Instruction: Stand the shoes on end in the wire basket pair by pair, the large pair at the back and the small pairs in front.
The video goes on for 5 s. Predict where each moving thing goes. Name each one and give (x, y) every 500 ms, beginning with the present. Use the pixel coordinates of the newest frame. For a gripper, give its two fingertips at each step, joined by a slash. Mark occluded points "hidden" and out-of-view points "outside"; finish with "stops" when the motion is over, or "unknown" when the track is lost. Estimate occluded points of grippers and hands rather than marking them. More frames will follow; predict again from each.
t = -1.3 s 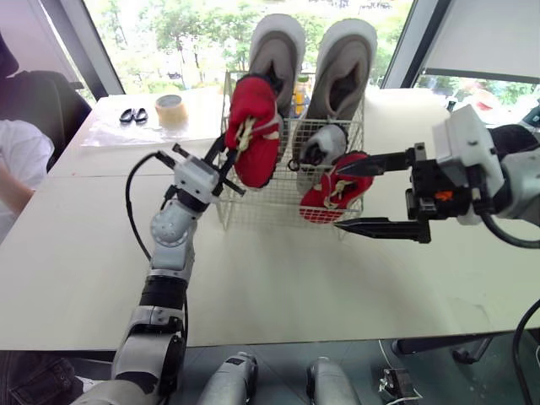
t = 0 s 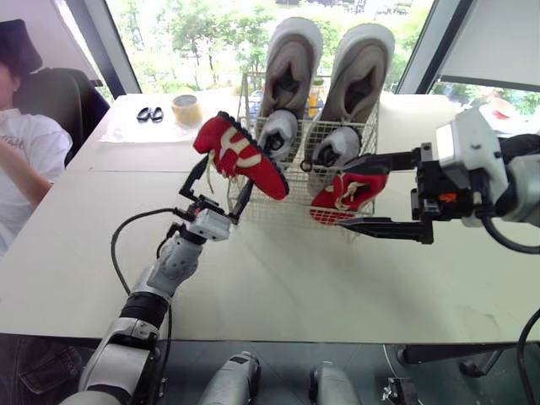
small red shoe: (242, 156) (245, 151) (244, 159) (243, 161) (243, 162) (241, 164) (241, 168) (246, 169) (248, 154) (246, 124) (253, 136)
left gripper: (210, 154)/(252, 180) (208, 123)/(251, 156) (222, 130)/(254, 169) (226, 131)/(251, 166) (231, 130)/(248, 159) (224, 125)/(240, 144) (213, 127)/(232, 137) (224, 150)/(238, 155) (227, 150)/(237, 151) (223, 125)/(231, 127) (230, 138)/(237, 145)

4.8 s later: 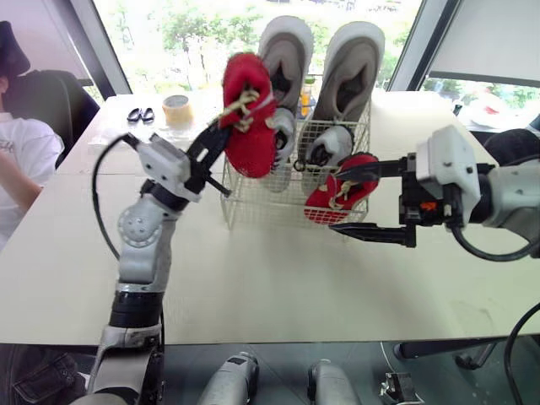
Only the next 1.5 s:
small red shoe: (249, 116) (259, 166) (256, 180) (256, 180)
left gripper: (224, 119)/(233, 125) (240, 167)/(243, 175) (219, 184)/(251, 213) (196, 165)/(222, 188)
right gripper: (333, 175)/(328, 226) (337, 174)/(331, 224) (337, 175)/(332, 226) (354, 172)/(348, 219)

